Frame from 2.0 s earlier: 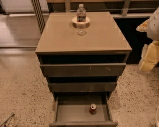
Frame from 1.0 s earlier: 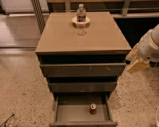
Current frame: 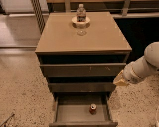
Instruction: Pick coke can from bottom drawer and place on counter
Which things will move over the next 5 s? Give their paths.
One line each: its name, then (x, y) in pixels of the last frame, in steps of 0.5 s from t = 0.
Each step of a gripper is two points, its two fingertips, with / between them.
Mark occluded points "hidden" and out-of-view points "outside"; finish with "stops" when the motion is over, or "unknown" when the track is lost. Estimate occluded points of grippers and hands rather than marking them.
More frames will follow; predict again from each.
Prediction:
robot gripper with yellow fingers: (114, 81)/(114, 83) (117, 95)/(118, 97) (119, 103)/(119, 105) (120, 108)/(120, 110) (119, 111)/(119, 113) (111, 110)/(111, 112) (106, 108)/(106, 109) (105, 107)/(105, 109) (103, 107)/(103, 109) (101, 107)/(101, 109) (99, 107)/(100, 109)

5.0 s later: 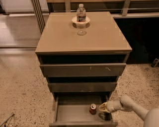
red coke can: (93, 109) (93, 109) (93, 109) (93, 109) (92, 107) (92, 107) (92, 108) (92, 107) (93, 106) (91, 105) (91, 104)
robot gripper with yellow fingers: (99, 107)/(100, 109) (98, 102)/(99, 113) (96, 100)/(97, 113) (94, 100)/(95, 112) (92, 102)/(93, 110) (92, 102)/(93, 110) (92, 102)/(93, 111) (93, 102)/(93, 110) (93, 101)/(94, 110) (92, 100)/(92, 109) (91, 99)/(92, 108)

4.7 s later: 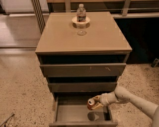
red coke can: (91, 104) (92, 104) (94, 101) (95, 99) (96, 97) (97, 90) (98, 79) (99, 79) (98, 72) (98, 55) (97, 52)
robot gripper with yellow fingers: (91, 99)/(92, 108) (92, 98)/(92, 108) (94, 95)/(94, 106) (96, 93)/(95, 104) (96, 91)/(96, 102) (98, 84)/(97, 96) (100, 72)/(98, 84) (101, 71)/(99, 84) (100, 64)/(98, 76) (101, 48)/(98, 59) (100, 45)/(97, 56)

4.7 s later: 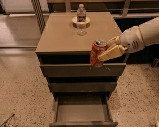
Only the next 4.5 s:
red coke can: (98, 53) (97, 51) (96, 46) (95, 40) (94, 35) (94, 36) (94, 38) (94, 39) (94, 39) (95, 38)
robot gripper with yellow fingers: (101, 46)/(98, 58) (100, 44)/(97, 55) (98, 40)/(95, 50) (97, 35)/(94, 44) (96, 29)/(93, 38) (96, 31)/(93, 39) (96, 33)/(93, 40) (96, 34)/(93, 41) stops

